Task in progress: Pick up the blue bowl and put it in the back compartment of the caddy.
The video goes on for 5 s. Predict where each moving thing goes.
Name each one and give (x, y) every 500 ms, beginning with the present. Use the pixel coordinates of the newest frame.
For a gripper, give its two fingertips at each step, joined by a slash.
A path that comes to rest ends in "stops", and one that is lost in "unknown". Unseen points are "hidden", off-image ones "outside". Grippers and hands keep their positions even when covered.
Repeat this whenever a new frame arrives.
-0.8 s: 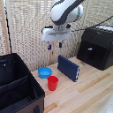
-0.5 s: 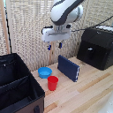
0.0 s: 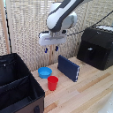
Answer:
blue bowl: (45, 73) (45, 73) (45, 73) (45, 73) (45, 73) (45, 73) (44, 72) (44, 63) (43, 52) (39, 44) (30, 46)
dark blue notebook: (69, 68) (69, 68) (69, 68) (69, 68) (69, 68) (70, 68) (69, 68) (65, 71) (57, 79) stops
red cup: (53, 83) (53, 83) (53, 83) (53, 83) (53, 83) (53, 83) (53, 83) (52, 83) (49, 84) stops
gripper: (56, 51)/(47, 52) (56, 57)/(47, 58) (57, 65)/(48, 66) (56, 69)/(46, 69) (55, 72)/(46, 73) (54, 75)/(48, 75) (51, 73)/(50, 73) (51, 64)/(51, 64) (51, 52)/(50, 52) (48, 44)/(48, 44) (40, 46)/(40, 46)

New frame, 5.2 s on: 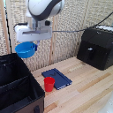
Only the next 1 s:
blue bowl: (25, 50) (11, 58) (5, 67)
gripper: (35, 49)/(35, 49) (20, 57)/(20, 57) (14, 62)/(14, 62)

